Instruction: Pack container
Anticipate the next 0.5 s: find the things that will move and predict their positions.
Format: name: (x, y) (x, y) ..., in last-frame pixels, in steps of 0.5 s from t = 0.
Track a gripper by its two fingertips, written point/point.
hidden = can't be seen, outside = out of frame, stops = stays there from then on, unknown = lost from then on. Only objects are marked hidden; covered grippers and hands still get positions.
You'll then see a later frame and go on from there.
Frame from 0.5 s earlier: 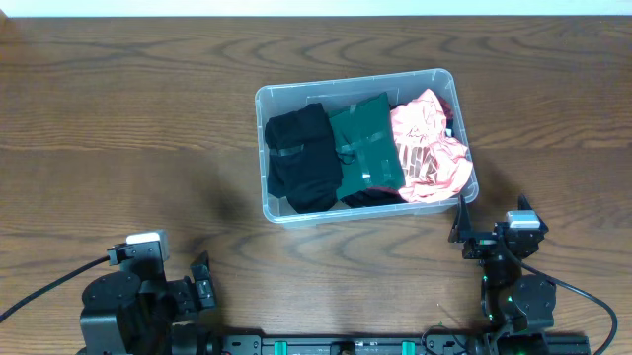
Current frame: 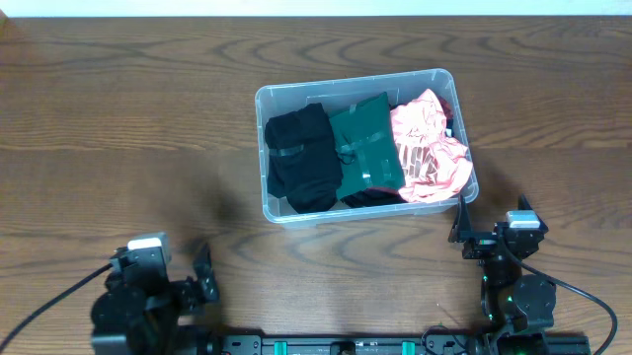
robot's left gripper: (149, 252)/(207, 246) (163, 202)/(216, 198)

